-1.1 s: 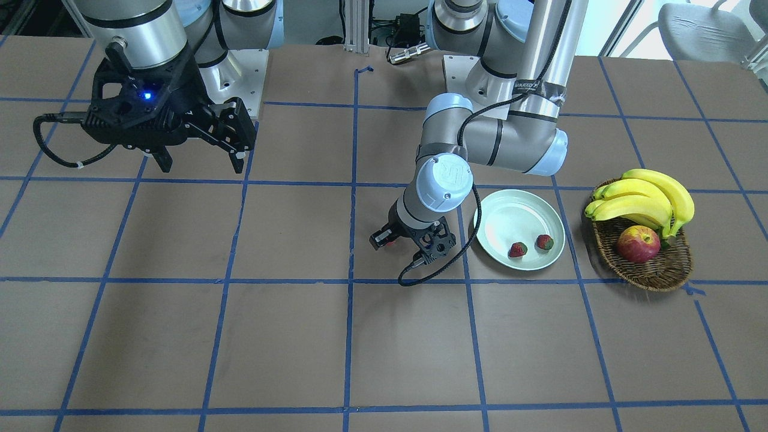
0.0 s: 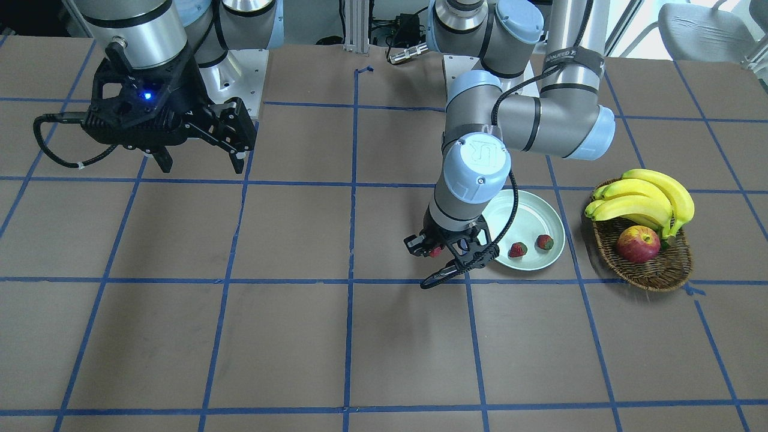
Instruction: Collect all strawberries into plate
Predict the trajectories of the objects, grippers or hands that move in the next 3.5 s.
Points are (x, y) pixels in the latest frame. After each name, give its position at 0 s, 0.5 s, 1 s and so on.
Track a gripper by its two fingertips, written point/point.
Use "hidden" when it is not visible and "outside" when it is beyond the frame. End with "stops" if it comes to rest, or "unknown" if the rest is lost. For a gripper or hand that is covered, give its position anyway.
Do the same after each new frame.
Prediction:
red strawberry: (436, 251) hidden hidden hidden (499, 206) stops
robot's left gripper: (439, 246)/(426, 252) (493, 235)/(480, 240) (523, 233)/(510, 237) (544, 224)/(508, 235) (565, 214)/(517, 225) (569, 166)/(511, 168) (549, 151)/(491, 152) (547, 149)/(489, 149)

